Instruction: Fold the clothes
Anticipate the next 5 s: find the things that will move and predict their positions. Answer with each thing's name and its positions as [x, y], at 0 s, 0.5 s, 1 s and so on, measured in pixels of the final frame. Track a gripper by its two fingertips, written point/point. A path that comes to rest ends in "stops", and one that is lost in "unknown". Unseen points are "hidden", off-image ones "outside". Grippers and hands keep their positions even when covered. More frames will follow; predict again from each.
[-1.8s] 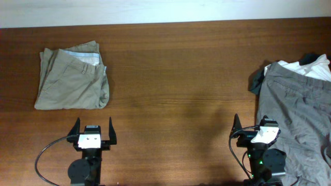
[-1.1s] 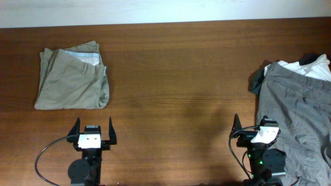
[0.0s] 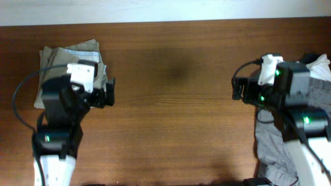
grey shorts: [299, 124] [299, 124] [299, 124] [289, 110] [230, 107] [217, 108] [214, 109] [200, 112] [193, 114] [192, 114] [173, 100]
robot's left gripper: [84, 75]/[114, 80] [97, 73]/[123, 78] [109, 82]/[133, 87] [99, 78]/[125, 83] [59, 57]/[94, 60] [70, 58]/[103, 61] [76, 59]/[107, 63] [68, 54]/[101, 57] [60, 42]/[93, 46] [158, 62]/[159, 62] [139, 61]/[139, 61]
robot's right gripper: [232, 80]/[261, 80] [251, 77]/[275, 89] [263, 59]/[276, 71] [281, 47]/[281, 47] [132, 70]/[150, 61] [151, 61]/[172, 54] [163, 85]/[184, 82] [154, 109]/[155, 109] [154, 111]/[164, 104] [214, 57]/[218, 58] [220, 64]/[226, 65]

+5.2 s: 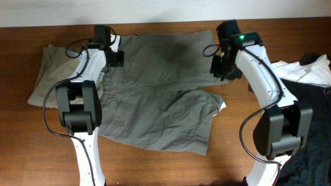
robot's left gripper: [118, 60]/[118, 60] [116, 48]/[121, 48] [112, 67]/[118, 67] [127, 111]/[133, 111] stops
robot's right gripper: [218, 75]/[224, 77] [217, 104]/[225, 107] [204, 100]/[205, 100] [223, 99]/[233, 104] [209, 98]/[213, 100] [225, 96]/[228, 101] [206, 91]/[210, 94] [212, 92]/[218, 98] [193, 78]/[200, 81] [204, 79]/[209, 85] [212, 86]/[222, 97]

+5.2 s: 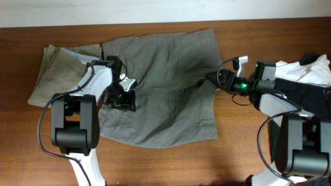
grey shorts: [161, 88] [161, 88] [161, 88] [161, 88] [162, 90] [162, 90] [162, 90] [162, 90] [163, 91] [165, 92] [166, 94]
robot's right gripper: [206, 76]/[213, 80] [222, 77]/[226, 85] [230, 93]/[232, 95] [201, 80]/[205, 80] [206, 90]/[211, 93] [199, 83]/[205, 83] [214, 93]/[221, 94] [207, 85]/[214, 88] [203, 96]/[209, 96] [238, 118]/[248, 122] [220, 102]/[222, 103]

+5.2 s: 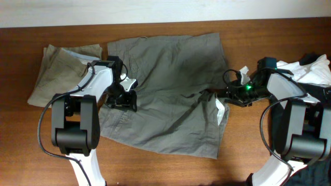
grey shorts: [167, 95] [167, 95] [167, 94] [167, 94] [170, 95] [171, 97] [171, 99] [172, 100] [172, 100] [172, 100] [175, 96]
robot's left gripper: [127, 110]/[136, 111] [127, 110]/[136, 111] [127, 110]/[137, 111] [127, 110]/[138, 110] [127, 109]/[138, 110] [127, 109]/[138, 110] [125, 102]/[137, 103] [131, 76]/[139, 78] [139, 75]/[147, 77] [131, 82]/[142, 85] [130, 82]/[142, 85]
robot's right gripper: [218, 96]/[225, 101] [222, 103]/[230, 103] [222, 103]/[224, 102] [228, 99]/[235, 100] [234, 109]/[234, 109] [224, 128]/[234, 133] [220, 166]/[220, 167] [222, 91]/[226, 94] [221, 56]/[222, 56] [234, 58]/[234, 58] [225, 57]/[226, 58]

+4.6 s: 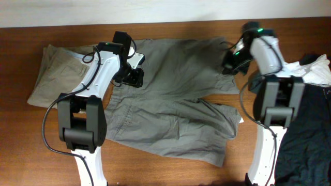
grey shorts: [172, 100] [176, 95] [180, 91] [182, 88] [182, 88] [181, 89] [182, 89] [183, 95] [172, 114] [172, 109] [174, 98]
robot's left gripper: [130, 82]/[142, 85] [130, 82]/[142, 85] [100, 85]/[116, 86] [109, 134]/[121, 128] [117, 127]/[117, 127] [110, 126]/[110, 126] [112, 126]/[112, 126] [96, 118]/[96, 118] [101, 111]/[101, 111] [101, 111]/[101, 111] [100, 101]/[100, 101]
robot's right gripper: [224, 72]/[224, 72] [228, 58]/[231, 60] [253, 60]/[266, 67] [230, 107]/[241, 114] [232, 120]/[243, 128] [229, 152]/[237, 160] [240, 139]/[241, 139] [282, 101]/[282, 101] [251, 80]/[253, 81] [218, 113]/[220, 114] [228, 68]/[228, 68]

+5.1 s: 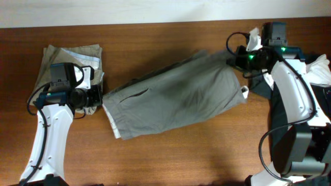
grey shorts: [175, 96] [173, 96] [178, 105] [178, 105] [176, 101] [178, 100] [181, 107] [183, 108] [177, 107] [151, 104] [158, 108]
robot's left gripper: [99, 96]/[99, 96] [92, 99]/[103, 98] [126, 112]/[129, 112] [118, 101]/[126, 102] [117, 98]/[125, 99] [118, 98]/[123, 99] [116, 100]/[128, 101] [114, 122]/[129, 116] [126, 122]/[126, 122] [140, 86]/[140, 86] [163, 110]/[173, 111]
robot's right gripper: [229, 62]/[229, 62] [227, 71]/[237, 76] [234, 125]/[234, 125] [230, 79]/[240, 85] [220, 59]/[220, 59] [221, 89]/[224, 91] [232, 116]/[234, 118] [209, 114]/[212, 115] [210, 116]/[211, 116] [218, 94]/[220, 95] [220, 95]/[222, 96]

